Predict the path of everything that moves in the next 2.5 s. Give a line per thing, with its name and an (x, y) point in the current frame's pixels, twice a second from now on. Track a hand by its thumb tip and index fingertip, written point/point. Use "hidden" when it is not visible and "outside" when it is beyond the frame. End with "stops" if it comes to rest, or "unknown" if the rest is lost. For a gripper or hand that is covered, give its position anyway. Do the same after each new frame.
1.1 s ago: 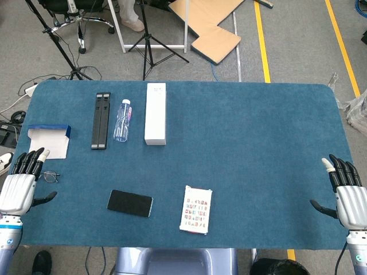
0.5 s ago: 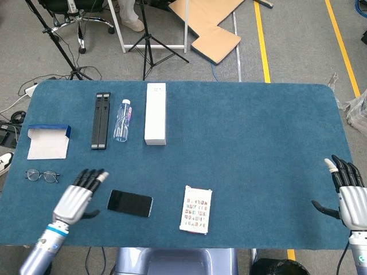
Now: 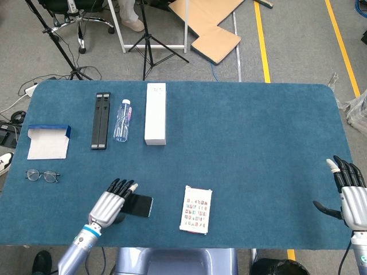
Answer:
smartphone with light blue back: (130, 203) (131, 203) (131, 200) (125, 203) (123, 199) (128, 191)
left robot hand: (124, 216)/(136, 185) (128, 214)/(140, 185) (128, 212)/(140, 188) (121, 213)/(133, 195) (119, 206)/(132, 192) (128, 185)/(139, 165)

